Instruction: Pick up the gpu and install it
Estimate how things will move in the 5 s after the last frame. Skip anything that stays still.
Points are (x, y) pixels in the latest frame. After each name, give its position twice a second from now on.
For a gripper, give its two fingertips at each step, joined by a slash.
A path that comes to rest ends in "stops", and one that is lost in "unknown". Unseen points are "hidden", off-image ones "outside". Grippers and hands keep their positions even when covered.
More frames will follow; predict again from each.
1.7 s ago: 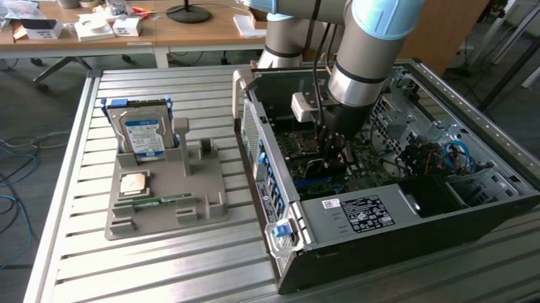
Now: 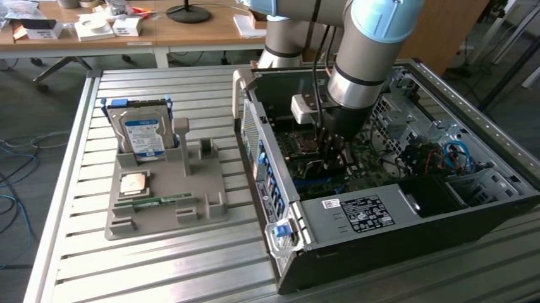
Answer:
gripper: (321, 164)/(324, 170) (321, 164)/(324, 170) (321, 164)/(324, 170) (320, 164)/(323, 170) (320, 164)/(323, 170) (320, 164)/(323, 170) (320, 162)/(324, 172) (320, 162)/(324, 172) (321, 159)/(325, 169) (322, 154)/(327, 164) (325, 146)/(330, 156)

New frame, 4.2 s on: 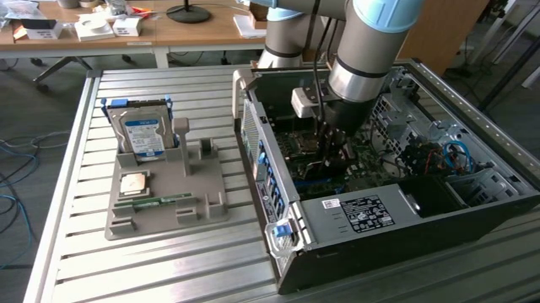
gripper: (321, 158)/(326, 167) (323, 151)/(328, 161) (326, 143)/(331, 153) (328, 137)/(333, 147) (329, 134)/(335, 143) (330, 131)/(336, 141) (330, 131)/(336, 140) (331, 130)/(336, 140) (331, 128)/(337, 138) (332, 125)/(338, 135) (333, 123)/(339, 133)

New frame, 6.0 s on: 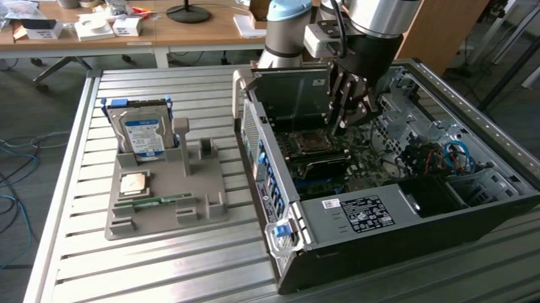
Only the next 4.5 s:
gripper: (333, 123)/(339, 133) (333, 124)/(338, 132) (335, 127)/(336, 129) (336, 128)/(336, 128) (336, 128)/(336, 128) (335, 128)/(336, 128) (335, 130)/(335, 130) stops

